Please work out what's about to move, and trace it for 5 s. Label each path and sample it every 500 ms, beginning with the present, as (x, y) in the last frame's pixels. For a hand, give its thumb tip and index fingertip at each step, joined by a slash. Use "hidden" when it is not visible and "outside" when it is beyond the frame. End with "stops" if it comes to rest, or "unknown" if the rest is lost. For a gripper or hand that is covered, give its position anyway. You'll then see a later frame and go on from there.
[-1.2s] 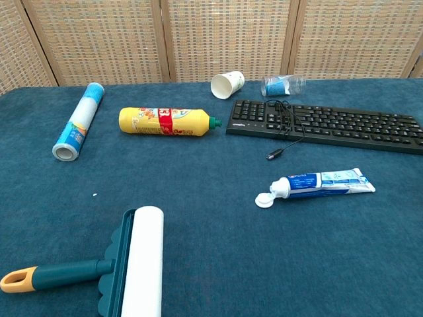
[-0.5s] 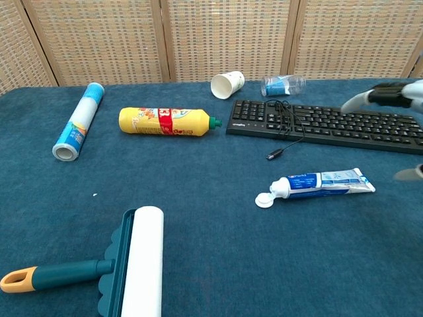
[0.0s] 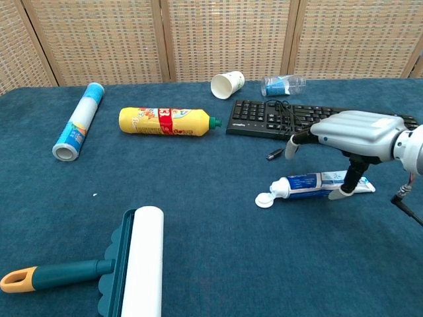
blue and white toothpaste tube: (319, 184) (319, 184) (319, 184) (317, 175) (307, 153) (283, 93) (251, 72) (230, 65) (223, 66) (219, 69) (231, 77)
right robot hand: (331, 196)/(289, 157) (331, 197)/(298, 168) (328, 195)/(304, 173) (320, 184)/(302, 163) (309, 161)/(295, 136) (284, 102)/(271, 73) (250, 81)/(238, 53) (227, 72)/(216, 44) (219, 73)/(208, 45) (214, 77)/(203, 48) (225, 86)/(213, 59)
left robot hand: outside outside outside outside outside (0, 0)/(0, 22) (9, 0)/(83, 27) (27, 0)/(113, 31) (47, 0)/(130, 32) (67, 0)/(148, 34) (71, 0)/(158, 20)

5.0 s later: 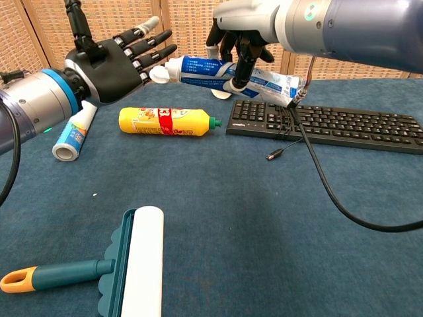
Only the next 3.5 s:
blue and white toothpaste tube: (231, 77) (223, 75) (224, 73) (223, 74) (223, 69) (266, 79) (294, 134) (288, 169)
right robot hand: (225, 86)/(213, 59) (219, 84)/(206, 57) (219, 81)/(204, 54) (215, 81)/(201, 55) (215, 75)/(202, 49) (257, 84)/(245, 60) (288, 140)/(273, 120) (291, 177)/(260, 135)
left robot hand: (71, 0)/(158, 20) (100, 0)/(174, 7) (121, 0)/(178, 3) (145, 0)/(191, 8) (143, 0)/(194, 8) (86, 0)/(139, 0) (45, 48)/(52, 16) (10, 92)/(7, 40)

